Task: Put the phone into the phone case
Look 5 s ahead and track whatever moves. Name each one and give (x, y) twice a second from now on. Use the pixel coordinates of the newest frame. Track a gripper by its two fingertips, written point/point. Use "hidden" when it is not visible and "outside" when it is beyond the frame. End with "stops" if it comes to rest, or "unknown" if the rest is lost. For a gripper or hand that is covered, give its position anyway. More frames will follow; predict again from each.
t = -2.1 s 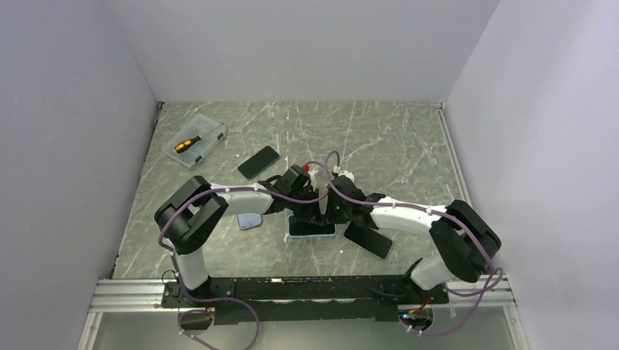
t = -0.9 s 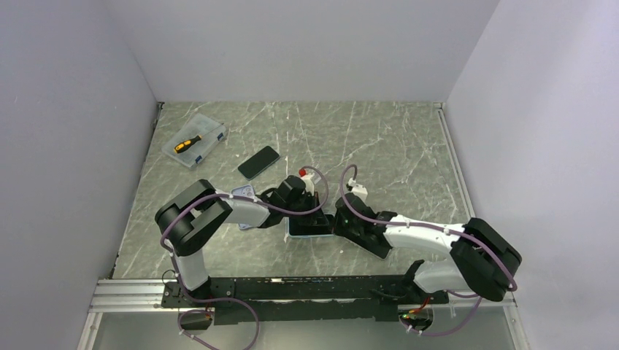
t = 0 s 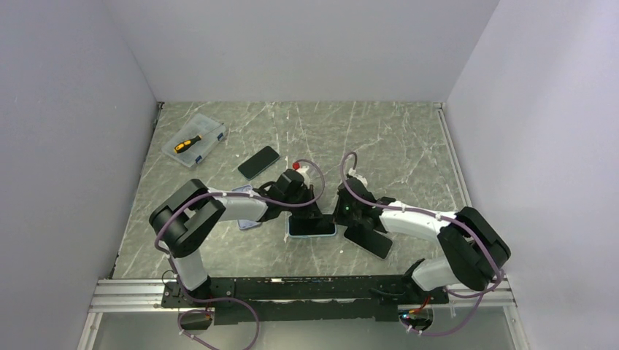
phone in light blue case: (312, 225) (312, 225) (312, 225) (312, 225) (312, 225) (312, 225) (312, 225) (312, 225) (313, 226) (322, 228) (339, 227)
black phone: (368, 239) (368, 239) (368, 239) (368, 239) (368, 239) (368, 239) (368, 239) (368, 239) (368, 239) (373, 240) (387, 243)
robot's left gripper: (320, 216)/(320, 216) (314, 221)/(314, 221) (301, 230)/(301, 230) (296, 232)/(296, 232) (282, 237)/(282, 237) (259, 223)/(269, 224) (230, 224)/(250, 226) (215, 220)/(242, 225) stops
robot's right gripper: (333, 221)/(333, 221) (323, 220)/(324, 220) (307, 221)/(307, 221) (309, 228)/(309, 228) (329, 231)/(330, 231) (307, 215)/(325, 211) (271, 201)/(293, 193) (267, 208)/(287, 199) (280, 224)/(296, 213) (296, 224)/(310, 214) (323, 216)/(337, 209)

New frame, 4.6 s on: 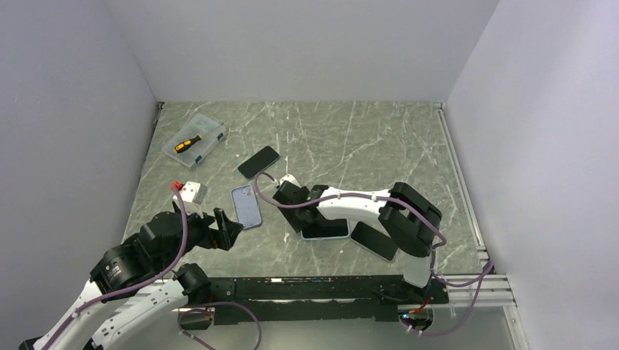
phone in light blue case: (325, 228) (343, 227) (351, 226) stops
black phone: (374, 241) (391, 244) (399, 246) stops
lavender phone case: (247, 207) (247, 207) (247, 207) (247, 207) (247, 207) (255, 211) (268, 216) (284, 224) (290, 232) (292, 238) (294, 242)
robot's right gripper: (300, 224)/(313, 214) (328, 214)/(342, 207) (298, 189)/(317, 181) (265, 193)/(279, 188) (248, 191)/(258, 187) (252, 197)/(258, 195) (257, 198)/(257, 198) (285, 207)/(285, 207) (285, 224)/(285, 224) (286, 231)/(287, 224) (294, 199)/(302, 184)

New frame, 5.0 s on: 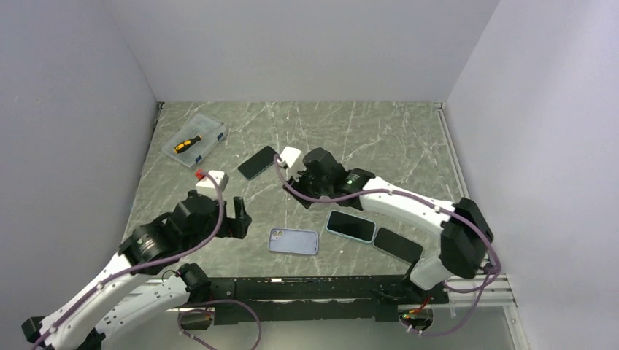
black phone with dark teal edge: (258, 162) (258, 162) (258, 162) (258, 162) (260, 164) (274, 168) (281, 167) stops
robot's left gripper: (221, 213)/(250, 218) (230, 171)/(258, 170) (237, 145)/(246, 143) (238, 153)/(238, 153) (241, 163)/(241, 163) (264, 176)/(264, 176) (281, 182)/(281, 182) (261, 172)/(273, 171) (227, 185)/(255, 187) (225, 203)/(251, 208) (228, 208)/(253, 214)
robot's right gripper: (295, 198)/(305, 182) (320, 194)/(338, 184) (331, 197)/(345, 187) (335, 202)/(349, 192) (335, 207)/(349, 198) (334, 207)/(348, 199) (336, 201)/(354, 192) (319, 182)/(344, 171) (293, 163)/(315, 148) (273, 166)/(290, 151) (269, 171)/(286, 156)

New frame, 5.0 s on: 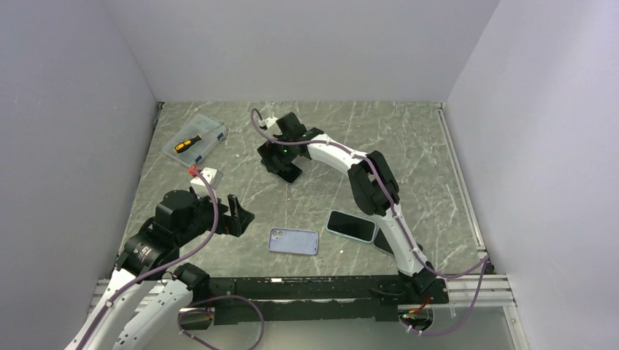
black phone with dark teal edge: (281, 166) (281, 166) (281, 166) (289, 176) (299, 189) (298, 198) (300, 207) stops
robot's left gripper: (228, 208)/(253, 214) (229, 208)/(253, 214) (228, 208)/(253, 214) (226, 207)/(252, 212) (232, 205)/(257, 208) (245, 198)/(268, 197) (259, 198)/(278, 195) (271, 200)/(284, 197) (279, 206)/(286, 204) (282, 205)/(284, 204) (283, 202)/(284, 202)
robot's right gripper: (269, 170)/(285, 156) (266, 171)/(281, 155) (267, 170)/(280, 157) (274, 178)/(286, 165) (283, 189)/(294, 174) (285, 198)/(294, 181) (285, 211)/(291, 193) (284, 214)/(289, 194) (284, 214)/(289, 194) (284, 214)/(290, 194) (287, 207)/(294, 185)

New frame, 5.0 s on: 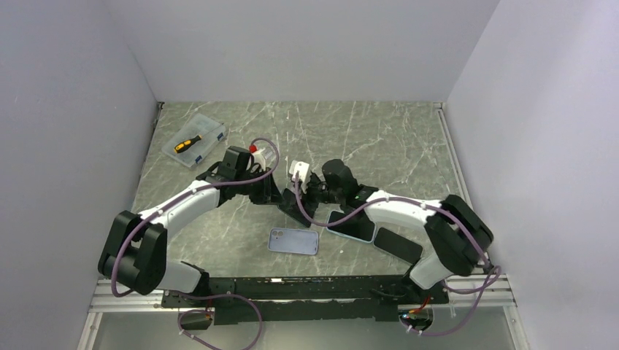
black phone with dark teal edge: (295, 208) (292, 203) (290, 206) (293, 212) (299, 217) (301, 219) (302, 220) (302, 222) (301, 217) (303, 233) (299, 235)
robot's left gripper: (283, 202)/(285, 202) (279, 198)/(281, 198) (272, 202)/(274, 202) (273, 211)/(274, 211) (277, 216)/(277, 216) (278, 217)/(279, 217) (280, 218)/(280, 218) (278, 219)/(281, 218) (263, 218)/(275, 216) (258, 237)/(271, 233) (261, 236)/(274, 232)
robot's right gripper: (286, 208)/(293, 186) (297, 199)/(312, 174) (307, 203)/(326, 188) (319, 219)/(330, 214) (324, 221)/(325, 219) (324, 222)/(323, 221) (322, 223)/(322, 223) (322, 223)/(322, 223) (321, 216)/(321, 216) (319, 230)/(320, 230) (314, 231)/(314, 231)

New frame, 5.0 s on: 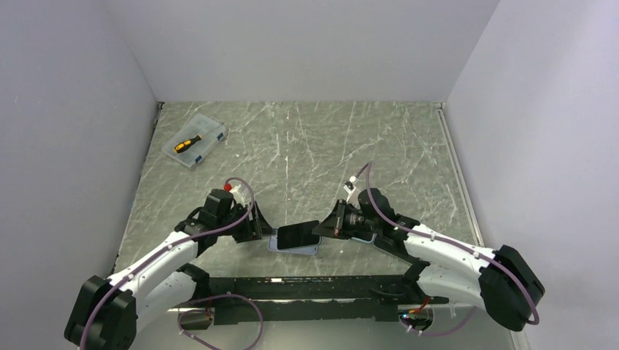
black phone with dark teal edge: (299, 235) (297, 235) (295, 236) (293, 237) (290, 238) (288, 238) (286, 239) (285, 239) (290, 240) stops
robot's right gripper: (314, 231)/(314, 231) (311, 230)/(311, 230) (308, 232)/(309, 232) (309, 235)/(310, 236) (307, 237)/(307, 237) (304, 237)/(304, 237) (302, 239)/(303, 239) (301, 237)/(303, 238) (305, 237)/(310, 238) (309, 236)/(315, 236) (315, 232)/(322, 233)

